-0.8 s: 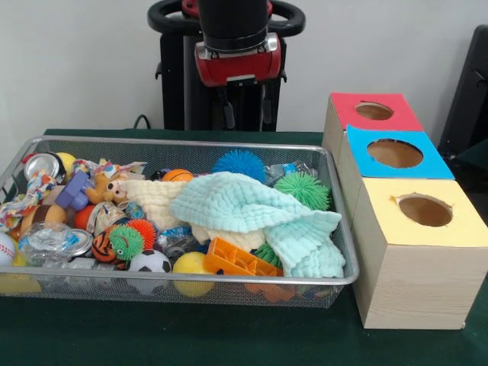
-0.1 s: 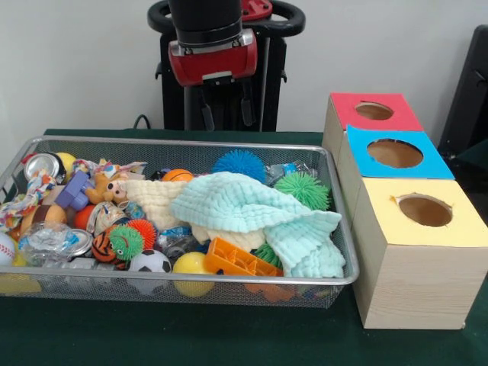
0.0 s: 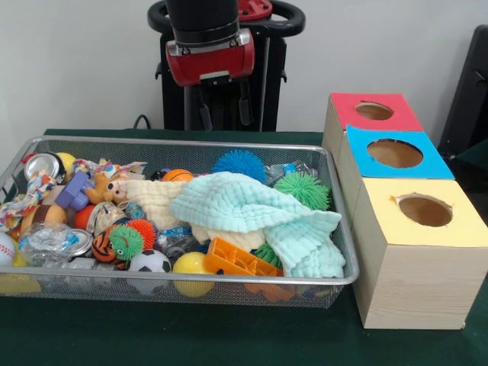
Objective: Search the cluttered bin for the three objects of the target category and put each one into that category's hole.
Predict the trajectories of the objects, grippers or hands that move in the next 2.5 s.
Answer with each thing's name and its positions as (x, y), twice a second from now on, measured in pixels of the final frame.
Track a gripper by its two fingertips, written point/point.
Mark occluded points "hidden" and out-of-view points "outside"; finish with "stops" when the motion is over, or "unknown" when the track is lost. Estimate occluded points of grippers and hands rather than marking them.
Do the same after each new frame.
gripper: (239, 123)/(209, 129) (243, 127)/(213, 133) (245, 127)/(216, 134) (249, 125)/(219, 132) (258, 122)/(228, 128) (230, 133)/(197, 137)

